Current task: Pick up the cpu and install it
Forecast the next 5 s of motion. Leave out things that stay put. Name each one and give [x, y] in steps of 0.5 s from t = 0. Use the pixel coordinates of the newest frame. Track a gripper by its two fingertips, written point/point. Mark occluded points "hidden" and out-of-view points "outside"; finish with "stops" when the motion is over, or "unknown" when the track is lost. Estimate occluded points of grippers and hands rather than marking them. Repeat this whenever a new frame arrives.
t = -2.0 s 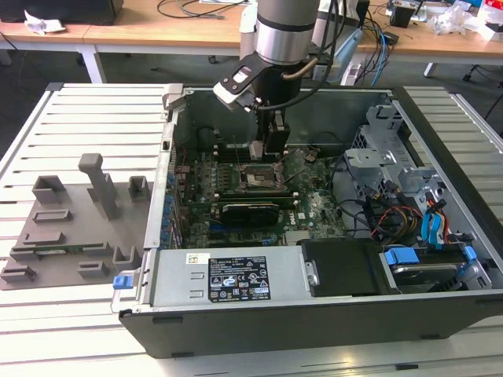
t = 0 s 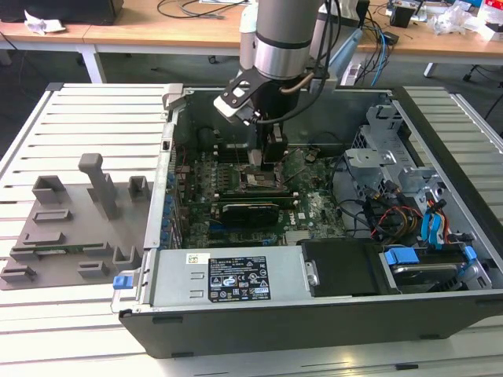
square silver CPU: [262, 157] [262, 159] [261, 160] [261, 162] [261, 163] [261, 164] [261, 165] [260, 167] stops
gripper: [265, 178]/[261, 161] [265, 179]/[261, 162] [265, 181]/[261, 164] [264, 182]/[260, 165] [264, 181]/[260, 164] [263, 183]/[260, 166] [263, 184]/[260, 168] [263, 186]/[260, 169] stops

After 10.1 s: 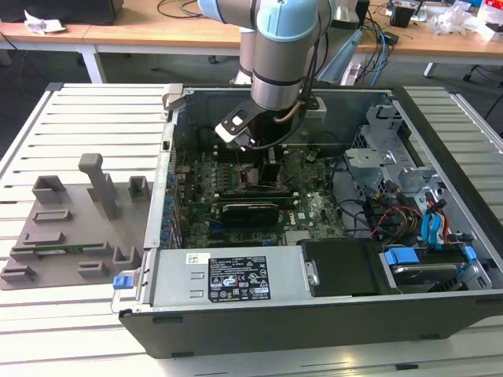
gripper: [263, 193]/[259, 175] [263, 193]/[259, 174] [262, 192]/[259, 173] [262, 174]/[261, 168] [262, 165]/[262, 164] [262, 162]/[262, 162] [262, 160]/[262, 160] [263, 156]/[263, 156] [263, 152]/[263, 151] stops

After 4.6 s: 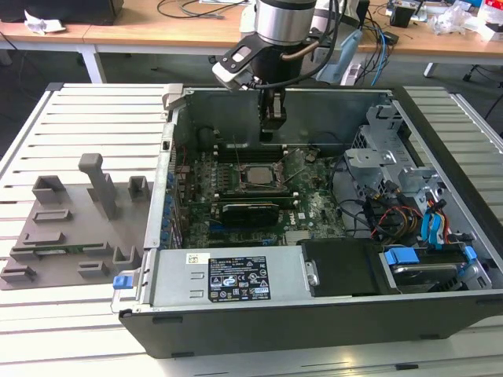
gripper: [264, 149]/[263, 149] [264, 149]/[263, 149] [264, 149]/[264, 149] [273, 149]/[273, 149] [284, 149]/[284, 149] [291, 150]/[291, 150] [295, 153]/[295, 153] [303, 154]/[303, 154] [310, 154]/[310, 154] [313, 157]/[313, 157] [313, 162]/[312, 162]

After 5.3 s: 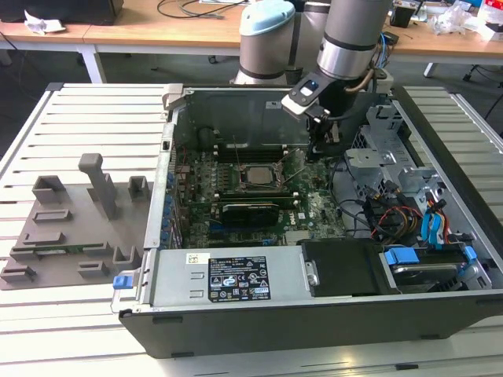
hinged metal CPU socket load plate: [291, 166] [291, 166] [291, 166] [290, 165] [288, 165] [286, 164] [284, 164] [282, 164] [280, 163] [273, 166] [262, 174]
gripper: [312, 165]/[312, 165] [310, 167]/[310, 167] [309, 167]/[309, 167] [306, 167]/[306, 167] [303, 168]/[303, 167] [299, 168]/[299, 168] [296, 168]/[296, 168] [293, 168]/[293, 168] [290, 168]/[290, 168] [287, 168]/[287, 168] [283, 168]/[283, 168]

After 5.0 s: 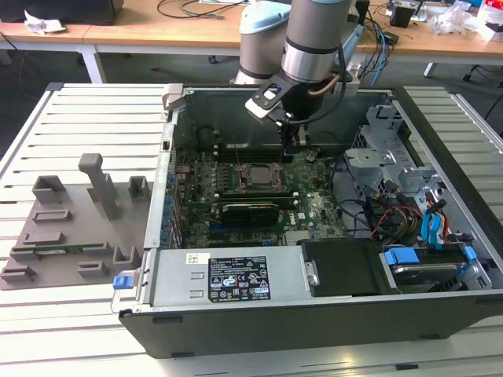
gripper: [283, 168]/[283, 168] [280, 169]/[280, 168] [277, 169]/[277, 168] [275, 169]/[275, 169] [273, 169]/[273, 169] [271, 170]/[271, 170] [266, 172]/[266, 172] stops

